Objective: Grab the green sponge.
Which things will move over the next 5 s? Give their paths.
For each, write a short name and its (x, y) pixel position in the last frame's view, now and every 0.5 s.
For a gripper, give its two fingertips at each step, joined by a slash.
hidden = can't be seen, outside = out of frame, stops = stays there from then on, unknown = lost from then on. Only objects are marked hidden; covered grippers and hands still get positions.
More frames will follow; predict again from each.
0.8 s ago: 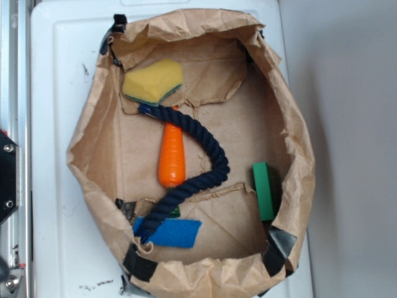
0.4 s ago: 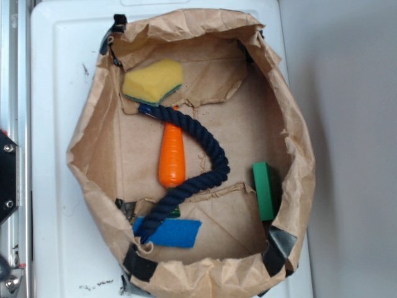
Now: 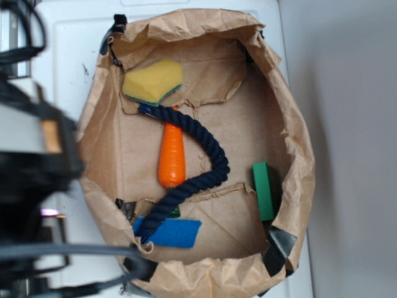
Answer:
yellow and green sponge: (153, 82) hidden hidden hidden hidden (153, 82) (153, 82) (152, 81) (147, 80) (143, 83) hidden
black robot gripper: (12, 217)/(12, 168) (113, 190)/(121, 140) (180, 170)/(194, 121) (196, 159)/(214, 113) (212, 149)/(234, 106) (202, 131)/(229, 95) (198, 125)/(227, 91) (193, 120)/(222, 86) (177, 110)/(205, 78) (178, 105)/(204, 76) (198, 103)/(225, 74)

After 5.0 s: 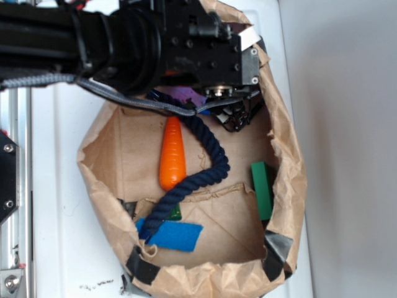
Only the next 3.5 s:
yellow and green sponge: hidden hidden (140, 79) (140, 80) (141, 84) (141, 88) (139, 100) (139, 100)
dark blue rope: (190, 163) (189, 165) (187, 166) (187, 167) (186, 169) (186, 171) stops
orange toy carrot: (173, 163) (170, 164) (169, 165) (168, 166) (162, 169) stops
black robot gripper: (198, 103)/(225, 74) (183, 104)/(210, 72) (164, 103)/(191, 69) (157, 100)/(183, 67) (153, 99)/(178, 69) (149, 100)/(171, 73) (143, 102)/(158, 82) (145, 91)/(156, 76)

